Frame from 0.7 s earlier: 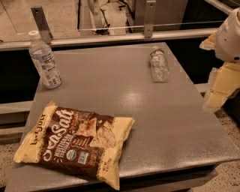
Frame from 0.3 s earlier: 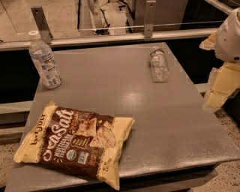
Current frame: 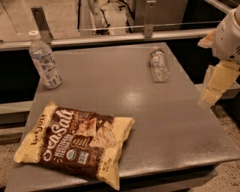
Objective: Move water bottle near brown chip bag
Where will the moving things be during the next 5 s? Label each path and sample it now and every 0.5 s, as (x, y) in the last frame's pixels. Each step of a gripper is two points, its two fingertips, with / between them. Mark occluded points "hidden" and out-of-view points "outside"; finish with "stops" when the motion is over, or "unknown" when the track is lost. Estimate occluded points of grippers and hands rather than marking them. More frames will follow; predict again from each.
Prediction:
clear water bottle with red-edged label: (159, 65) (159, 65) (159, 65) (159, 65) (157, 65) (154, 65) (155, 64) (156, 58) (152, 64) (146, 76) (138, 89)
robot gripper: (203, 105)/(199, 44) (179, 88)/(187, 39) (159, 78)/(173, 38) (144, 74)/(162, 40) (141, 72)/(157, 44) (143, 72)/(154, 51) (148, 70)/(153, 61) (151, 66)/(156, 55) (152, 72)/(154, 59) (150, 85)/(148, 68) (145, 98)/(140, 80)

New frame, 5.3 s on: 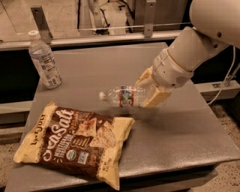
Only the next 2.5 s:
clear water bottle with red-edged label: (134, 97) (131, 106) (132, 113) (132, 115) stops
robot gripper: (143, 106)/(136, 87) (140, 115)/(132, 95) (141, 123)/(132, 102) (145, 131)/(130, 97) (155, 140)/(128, 83) (162, 131)/(137, 76)

